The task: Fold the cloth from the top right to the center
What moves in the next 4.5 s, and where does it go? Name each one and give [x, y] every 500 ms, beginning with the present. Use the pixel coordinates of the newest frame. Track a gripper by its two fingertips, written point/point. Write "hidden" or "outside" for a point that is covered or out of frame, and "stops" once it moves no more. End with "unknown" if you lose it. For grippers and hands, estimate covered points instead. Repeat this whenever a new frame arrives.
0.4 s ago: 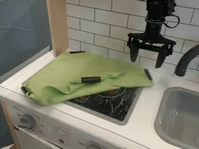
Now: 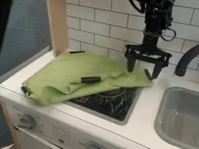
green cloth: [83, 77] [83, 77] [83, 77] [84, 77] [87, 77] [86, 78] [82, 79] [78, 80] stops
black robot gripper: [130, 72]/[154, 79] [133, 74]/[155, 80] [137, 75]/[156, 81] [142, 76]/[153, 80] [147, 78]/[152, 79] [142, 78]/[147, 79] [123, 76]/[128, 76] [104, 75]/[110, 75] [96, 76]/[102, 76] [91, 77]/[109, 77]

